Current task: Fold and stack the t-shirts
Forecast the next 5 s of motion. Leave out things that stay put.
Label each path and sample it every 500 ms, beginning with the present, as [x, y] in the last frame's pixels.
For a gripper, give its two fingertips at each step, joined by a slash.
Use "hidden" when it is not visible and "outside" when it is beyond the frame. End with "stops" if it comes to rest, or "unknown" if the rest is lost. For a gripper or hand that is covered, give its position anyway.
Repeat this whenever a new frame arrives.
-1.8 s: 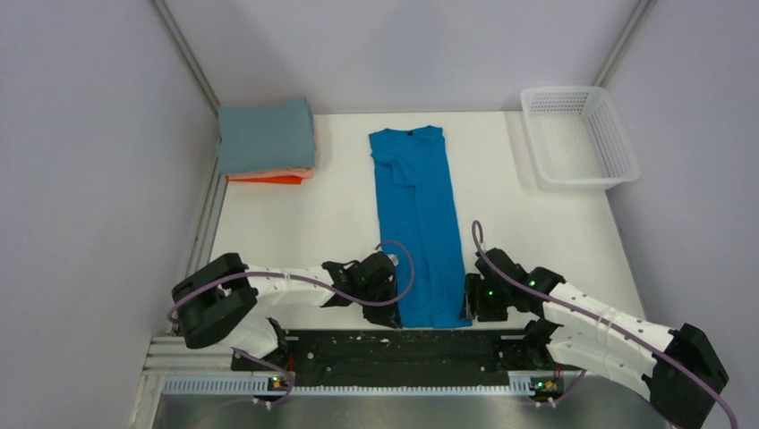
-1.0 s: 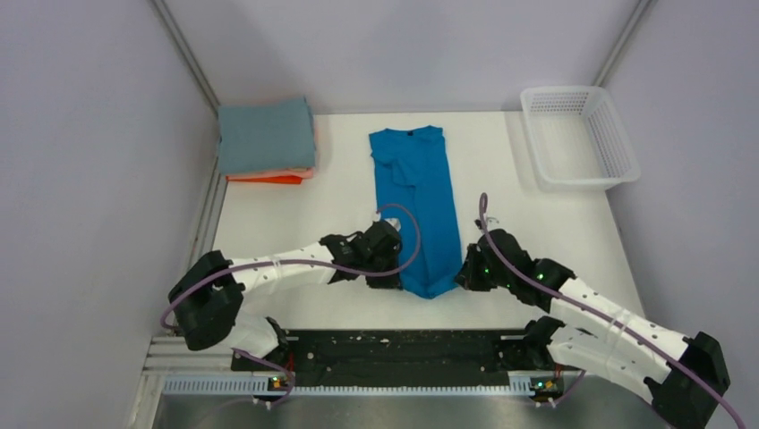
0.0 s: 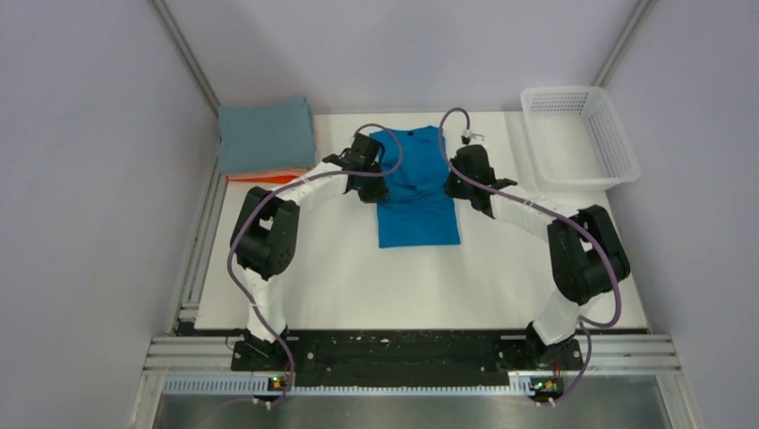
blue t-shirt: [415, 187] [415, 187] [415, 187] [417, 198] [418, 211] [421, 229] [418, 229] [416, 213] [415, 206] stops
robot's left gripper: [386, 200]/[387, 200] [360, 200]/[388, 190] [364, 240]/[390, 231] [381, 246]/[389, 242] [389, 243]/[389, 243] [390, 292]/[390, 292] [387, 277]/[387, 277] [370, 214]/[370, 214] [370, 178]/[370, 178] [372, 177]/[372, 177] [359, 178]/[385, 170]
robot's right gripper: [446, 185]/[447, 185] [434, 174]/[463, 178] [445, 227]/[471, 233] [453, 237]/[465, 240] [455, 241]/[455, 241] [460, 294]/[460, 294] [461, 266]/[461, 266] [458, 209]/[458, 209] [461, 175]/[461, 176] [455, 177]/[456, 177] [455, 171]/[459, 172]

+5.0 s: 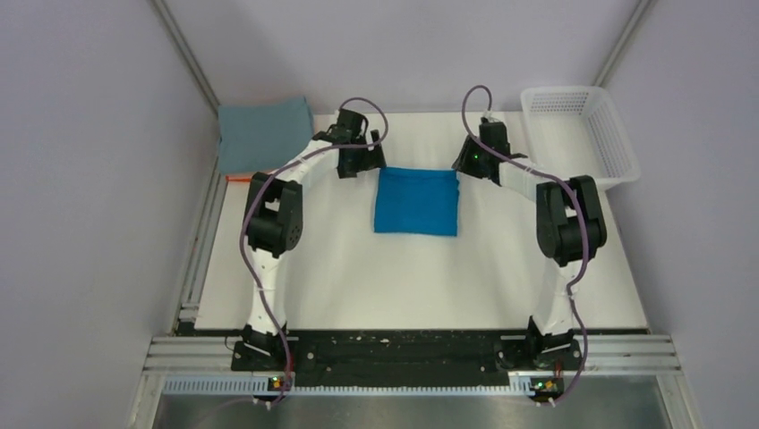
blue t-shirt: [416, 201] [416, 201] [416, 201] [421, 201] [398, 197] [334, 150] [303, 132] [294, 131] [285, 129] [276, 131] [271, 133]
robot's left gripper: [357, 175]/[384, 167] [354, 178]/[381, 170] [366, 201]/[392, 195] [394, 199]/[399, 199] [372, 186]/[373, 186] [313, 131]/[314, 131] [291, 105]/[292, 105] [271, 98]/[272, 98] [264, 121]/[265, 121] [246, 126]/[246, 126] [241, 129]/[241, 129]
robot's right gripper: [454, 166]/[462, 169] [448, 167]/[474, 174] [463, 180]/[491, 185] [479, 188]/[511, 194] [488, 186]/[521, 193] [494, 186]/[529, 194] [494, 188]/[529, 196] [494, 191]/[528, 199] [494, 192]/[528, 200] [494, 195]/[528, 203] [492, 199]/[527, 207]

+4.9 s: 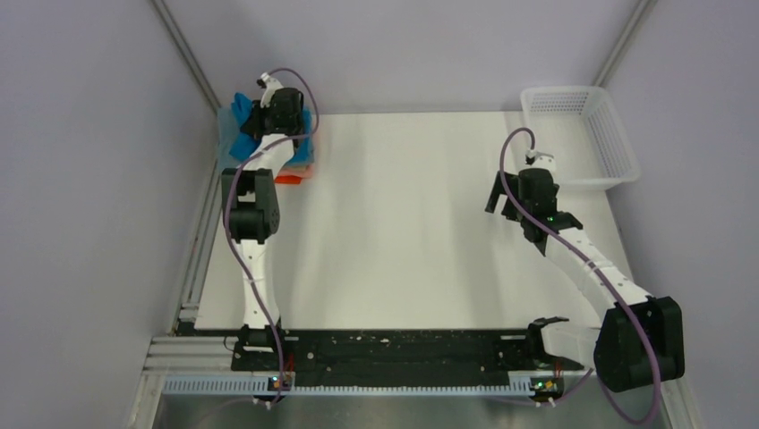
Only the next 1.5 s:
robot's left gripper: [242, 130]/[242, 130] [227, 137]/[250, 131] [239, 139]/[265, 121] [322, 164]/[357, 161]

